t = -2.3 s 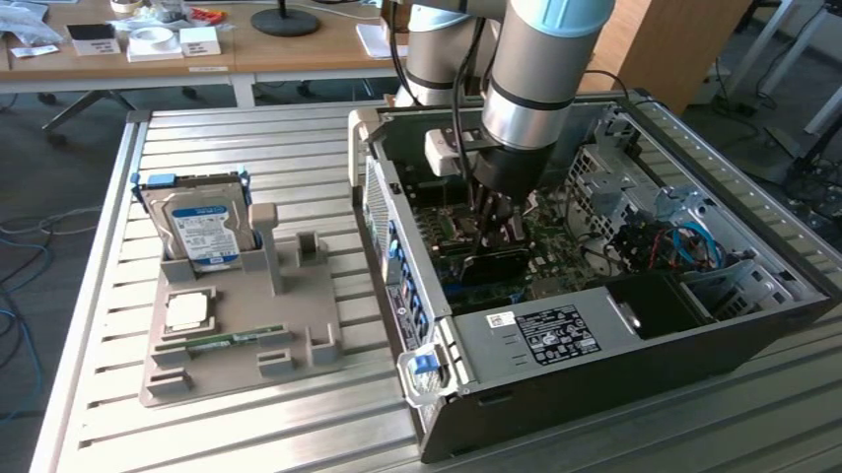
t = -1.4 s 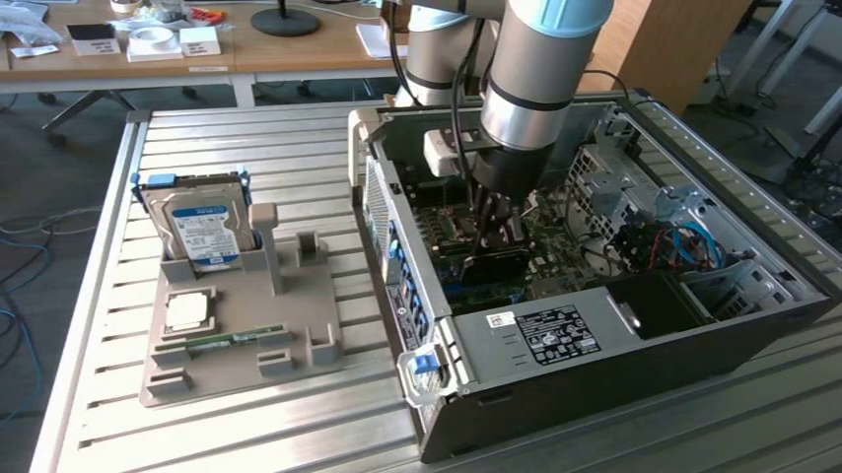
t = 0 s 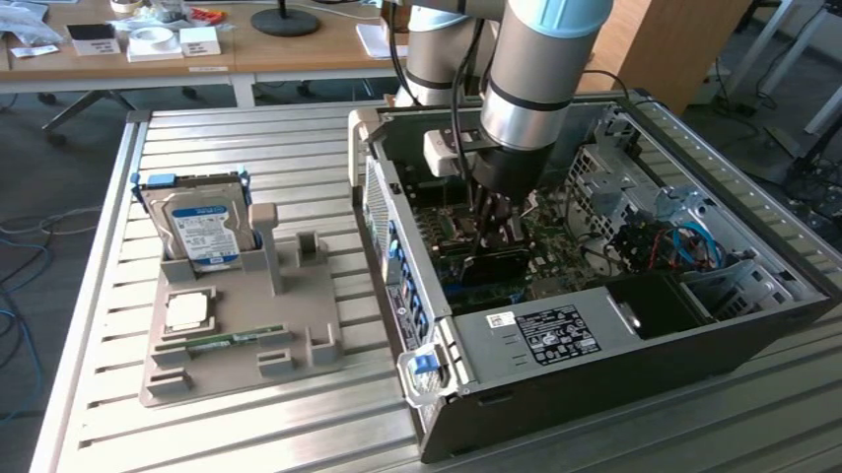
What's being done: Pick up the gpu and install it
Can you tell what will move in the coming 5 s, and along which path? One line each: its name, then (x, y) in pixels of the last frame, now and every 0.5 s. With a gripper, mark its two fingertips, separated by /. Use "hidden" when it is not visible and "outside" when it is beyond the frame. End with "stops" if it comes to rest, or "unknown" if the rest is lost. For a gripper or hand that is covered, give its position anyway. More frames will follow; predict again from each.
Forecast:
gripper: (480, 252)/(480, 252) (480, 252)/(480, 252) (480, 252)/(480, 252) (481, 249)/(481, 249) (482, 246)/(482, 246) (482, 245)/(482, 246) (483, 243)/(483, 243) (484, 239)/(484, 240) (486, 233)/(486, 234) (489, 225)/(489, 225) (491, 219)/(491, 219)

